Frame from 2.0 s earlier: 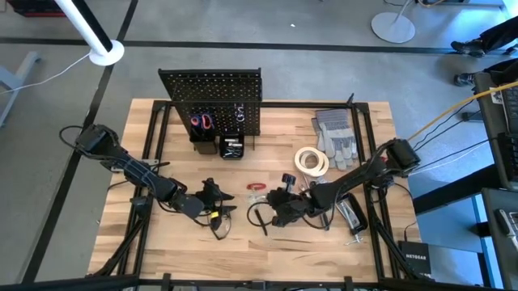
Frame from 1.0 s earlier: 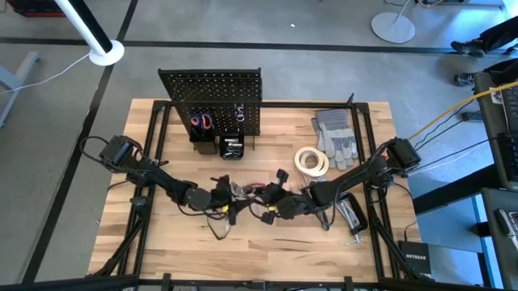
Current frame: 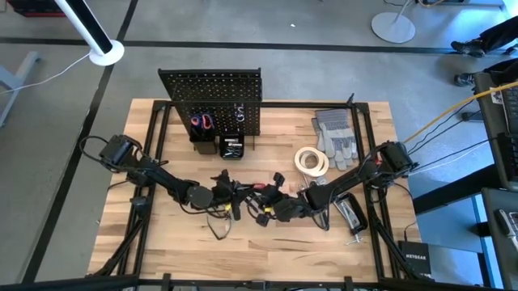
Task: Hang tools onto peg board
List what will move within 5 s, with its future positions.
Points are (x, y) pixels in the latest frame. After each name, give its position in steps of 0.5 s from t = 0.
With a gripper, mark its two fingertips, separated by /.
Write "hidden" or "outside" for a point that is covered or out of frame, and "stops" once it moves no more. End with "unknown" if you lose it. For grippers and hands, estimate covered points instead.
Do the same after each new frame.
black-handled adjustable wrench: (240, 193) (216, 171) (187, 145) (193, 138) stops
robot's left gripper: (255, 186)/(256, 188) (236, 174)/(237, 176) (205, 137)/(206, 139) (205, 126)/(206, 128) (207, 128)/(208, 130) (204, 128)/(205, 130) (199, 122)/(204, 128) (194, 127)/(199, 135) (205, 171)/(205, 178) (224, 190)/(225, 196) (233, 202)/(234, 207)
robot's right gripper: (249, 196)/(251, 190) (259, 194)/(261, 185) (260, 203)/(261, 193) (258, 196)/(260, 187) (258, 196)/(260, 187) (258, 197)/(260, 188) (258, 199)/(260, 190) (260, 201)/(262, 191) (273, 212)/(274, 202) (269, 201)/(270, 192) (278, 213)/(279, 198)

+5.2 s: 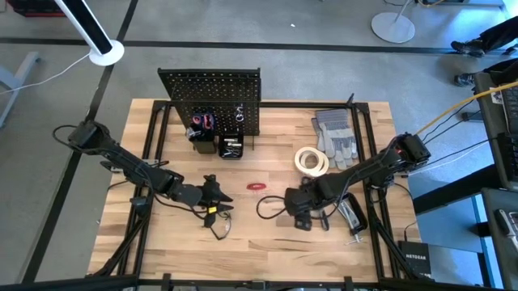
ratchet wrench: (320, 206) (320, 206) (320, 206) (320, 206) (320, 206) (320, 206) (316, 206) (295, 211) (295, 194) (295, 186) (295, 186)
silver combination wrench: hidden (310, 200) (310, 200) (310, 200) (310, 200) (309, 201) (304, 207) (296, 216) stops
thin silver tool: (308, 189) (308, 189) (308, 189) (308, 189) (309, 190) (306, 192) (294, 198) (287, 209) stops
robot's left gripper: (233, 202)/(233, 207) (232, 201)/(233, 207) (234, 195)/(236, 201) (235, 202)/(236, 207) (235, 199)/(236, 204) (236, 196)/(238, 201) (236, 196)/(238, 201) (231, 194)/(232, 200) stops
robot's right gripper: (297, 216)/(300, 202) (329, 213)/(334, 198) (325, 219)/(330, 207) (320, 223)/(330, 213) (320, 221)/(330, 214) (323, 217)/(328, 214) (328, 215)/(332, 212) (305, 213)/(307, 209) (305, 199)/(307, 194) (303, 197)/(307, 188) (298, 195)/(302, 182)

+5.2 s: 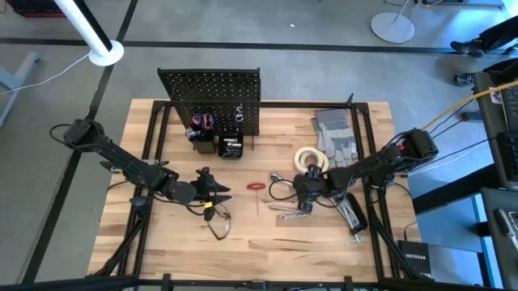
ratchet wrench: (295, 186) (293, 186) (283, 184) (267, 180) (252, 176) (244, 174) (232, 171) (202, 151) (201, 138) (205, 137) (207, 140)
robot's left gripper: (231, 191)/(232, 196) (231, 188)/(233, 194) (234, 188)/(236, 197) (251, 190)/(253, 197) (260, 174)/(262, 183) (258, 170)/(259, 172) (251, 169)/(252, 171) (208, 138)/(209, 139) (205, 128)/(206, 129) (212, 130)/(213, 130) (210, 131)/(217, 135)
robot's right gripper: (299, 195)/(302, 184) (298, 190)/(300, 186) (289, 185)/(291, 181) (270, 184)/(271, 179) (260, 184)/(261, 179) (260, 184)/(261, 179) (263, 192)/(265, 177) (268, 190)/(272, 174) stops

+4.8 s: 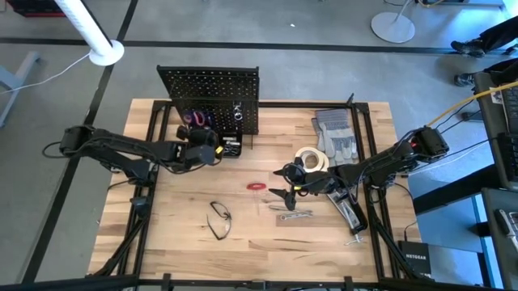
robot's left gripper: (210, 129)/(214, 131) (208, 141)/(214, 147) (205, 168)/(208, 178) (214, 202)/(216, 211) (224, 208)/(228, 216) (229, 212)/(232, 221) (230, 209)/(233, 219) (234, 200)/(238, 209) stops
robot's right gripper: (269, 189)/(274, 173) (269, 190)/(274, 174) (270, 190)/(274, 174) (272, 200)/(274, 183) (274, 212)/(274, 195) (280, 231)/(277, 214) (287, 221)/(287, 203) (281, 212)/(282, 198) (282, 210)/(283, 202) (286, 212)/(286, 204) (287, 202)/(287, 201)

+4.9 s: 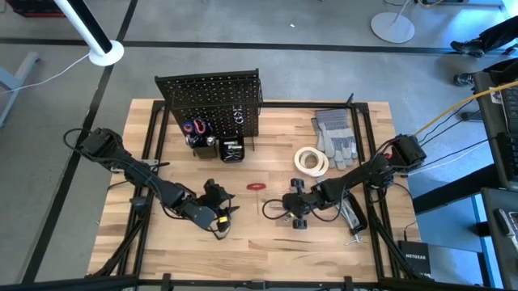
silver combination wrench: (298, 214) (298, 211) (296, 206) (295, 205) (297, 205) (305, 205) (305, 211) (304, 221) stops
robot's left gripper: (236, 197)/(240, 206) (239, 198)/(242, 207) (244, 193)/(247, 203) (248, 197)/(251, 207) (275, 199)/(277, 209) (281, 200)/(283, 209) (270, 193)/(272, 203) (272, 196)/(273, 206) (282, 198)/(282, 208) (289, 198)/(289, 207) (289, 202)/(289, 202)
robot's right gripper: (287, 205)/(287, 203) (281, 196)/(281, 196) (285, 192)/(286, 190) (297, 188)/(303, 182) (299, 183)/(301, 181) (298, 183)/(300, 182) (294, 193)/(294, 192) (289, 199)/(289, 199) (297, 205)/(298, 199) (313, 207)/(315, 202) (309, 216)/(311, 210)

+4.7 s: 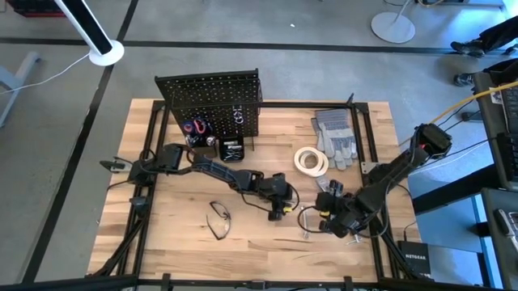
thin silver tool: (287, 209) (287, 209) (286, 208) (281, 201) (276, 196) (269, 193) (264, 196) (262, 192) (262, 190) (252, 184) (251, 184)
robot's left gripper: (289, 201)/(289, 206) (289, 200)/(289, 201) (288, 193)/(288, 194) (289, 188)/(289, 188) (278, 189)/(278, 190) (264, 199)/(264, 200) (261, 196)/(261, 196) (261, 192)/(261, 193) (253, 184)/(253, 193) (256, 179)/(256, 187) (257, 179)/(257, 188)
robot's right gripper: (314, 208)/(315, 202) (306, 220)/(307, 214) (304, 216)/(304, 216) (304, 218)/(305, 215) (302, 219)/(304, 209) (276, 210)/(277, 198) (266, 198)/(264, 184) (263, 190)/(263, 188) (260, 187)/(260, 186) (251, 184)/(251, 183) (251, 183)/(251, 183)

